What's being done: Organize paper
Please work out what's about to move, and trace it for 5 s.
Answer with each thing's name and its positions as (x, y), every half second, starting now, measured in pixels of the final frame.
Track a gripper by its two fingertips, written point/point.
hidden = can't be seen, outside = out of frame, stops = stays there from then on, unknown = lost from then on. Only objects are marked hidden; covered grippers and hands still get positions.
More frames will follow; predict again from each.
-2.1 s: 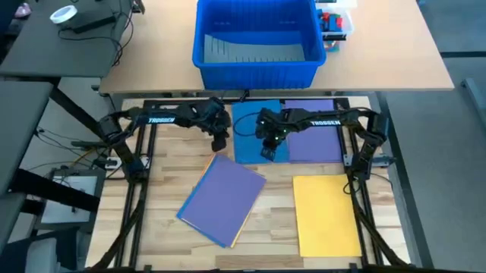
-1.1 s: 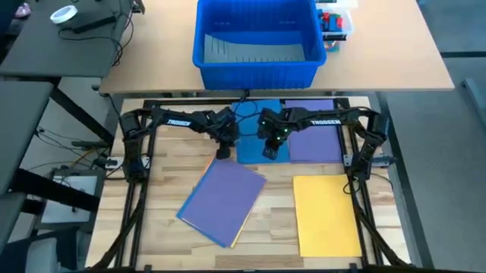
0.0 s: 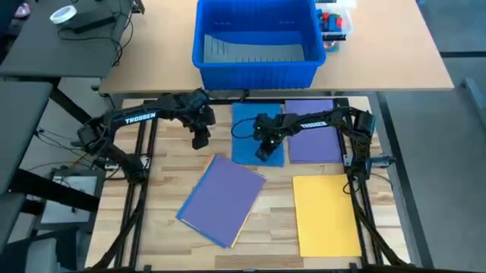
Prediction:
left gripper: (211, 132)/(210, 128) (211, 132)/(210, 128) (211, 132)/(210, 128) (217, 153)/(215, 149) (221, 175)/(219, 171) (221, 185)/(219, 181) (223, 189)/(222, 186) (226, 193)/(224, 189) (228, 196)/(226, 192) stops
right gripper: (258, 147)/(260, 144) (260, 148)/(261, 145) (262, 140)/(260, 133) (266, 158)/(263, 150) (269, 174)/(265, 166) (269, 178)/(265, 170) (269, 179)/(265, 171) (269, 182)/(265, 174) (270, 187)/(265, 179) (270, 188)/(266, 180) (267, 189)/(263, 181)

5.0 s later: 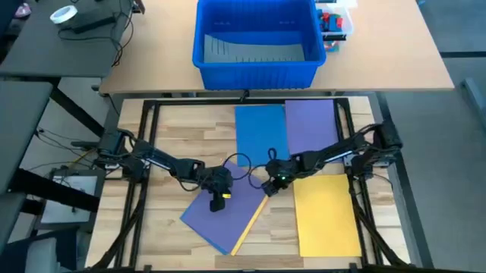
purple paper sheet: (226, 207) (220, 209) (221, 210) (222, 210) (223, 210) (225, 208) (269, 164) (284, 150) (299, 136) (318, 135) (319, 132)
left gripper: (229, 196)/(227, 192) (229, 196)/(227, 192) (230, 196)/(228, 192) (232, 196)/(230, 192) (233, 196)/(232, 192) (233, 195)/(232, 191) (226, 170)/(224, 166) (218, 154)/(216, 150) (210, 138)/(209, 134) (208, 131)/(207, 127) (209, 128)/(209, 125)
right gripper: (267, 189)/(263, 181) (261, 188)/(259, 181) (261, 188)/(258, 181) (261, 188)/(258, 182) (261, 189)/(258, 182) (263, 186)/(261, 183) (298, 137)/(297, 134) (301, 123)/(301, 120) (305, 108)/(306, 106) (308, 105)/(309, 102) (311, 101)/(313, 99)

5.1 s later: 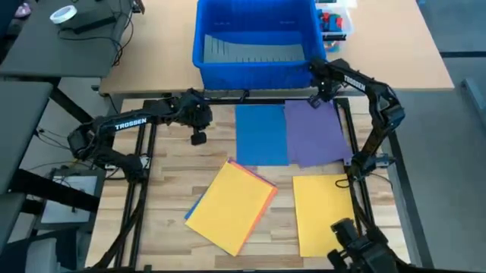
left gripper: (210, 128)/(209, 124) (210, 128)/(210, 124) (210, 128)/(210, 124) (210, 128)/(210, 124) (210, 128)/(209, 124) (209, 129)/(208, 125) (209, 129)/(208, 125) (208, 129)/(207, 125) (208, 129)/(207, 125) (210, 130)/(209, 126) (216, 157)/(214, 153)
right gripper: (312, 100)/(314, 98) (313, 98)/(314, 96) (314, 98)/(315, 96) (313, 98)/(315, 96) (311, 101)/(313, 99) (310, 104)/(312, 102) (310, 105)/(312, 103) (309, 106)/(314, 101) (309, 104)/(315, 99) (297, 108)/(296, 99) (265, 165)/(260, 158)

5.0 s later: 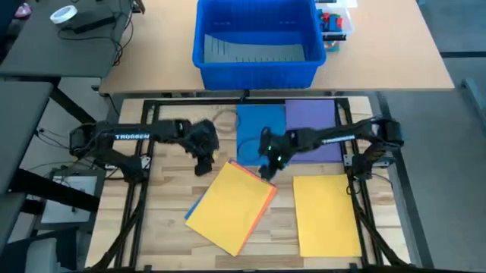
left gripper: (216, 157)/(214, 153) (222, 202)/(220, 198) (230, 205)/(229, 201) stops
right gripper: (265, 165)/(260, 158) (261, 174)/(254, 168) (260, 176)/(253, 169) (259, 177)/(252, 170) (260, 176)/(253, 169) (260, 177)/(254, 170) (257, 173)/(251, 166) (254, 172)/(250, 166) (252, 172)/(249, 168) (251, 173)/(248, 169) (254, 167)/(248, 161)

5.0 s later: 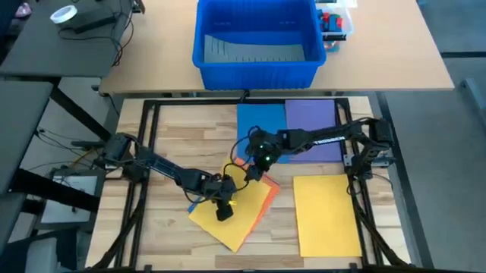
yellow paper sheet: (230, 206) (230, 204) (263, 203) (295, 207) (317, 220) (317, 209) (324, 216) stops
left gripper: (233, 202)/(232, 199) (233, 202)/(232, 199) (222, 198)/(221, 194) (213, 193)/(212, 189) (211, 187)/(211, 183) (211, 183)/(211, 179) stops
right gripper: (254, 167)/(248, 161) (248, 175)/(247, 172) (279, 173)/(279, 170) (304, 173)/(305, 170) (306, 182)/(308, 180) (304, 175)/(306, 173) (305, 181)/(307, 179) (305, 181)/(306, 179) (304, 180)/(307, 177) (303, 182)/(308, 176) (299, 191)/(303, 185)

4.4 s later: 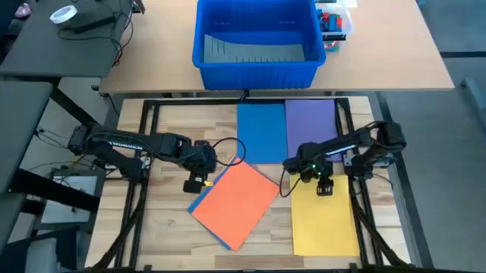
left gripper: (210, 184)/(210, 180) (209, 184)/(209, 180) (208, 184)/(208, 180) (207, 184)/(207, 180) (213, 181)/(213, 177) (219, 185)/(219, 181) (225, 194)/(224, 190) stops
right gripper: (304, 180)/(309, 174) (299, 189)/(304, 183) (295, 198)/(299, 192) (291, 207)/(295, 201) (279, 198)/(279, 191) (274, 191)/(270, 182) (274, 189)/(269, 181) (271, 190)/(267, 182) (268, 186)/(265, 179) (264, 178)/(262, 173) (262, 175)/(258, 169)

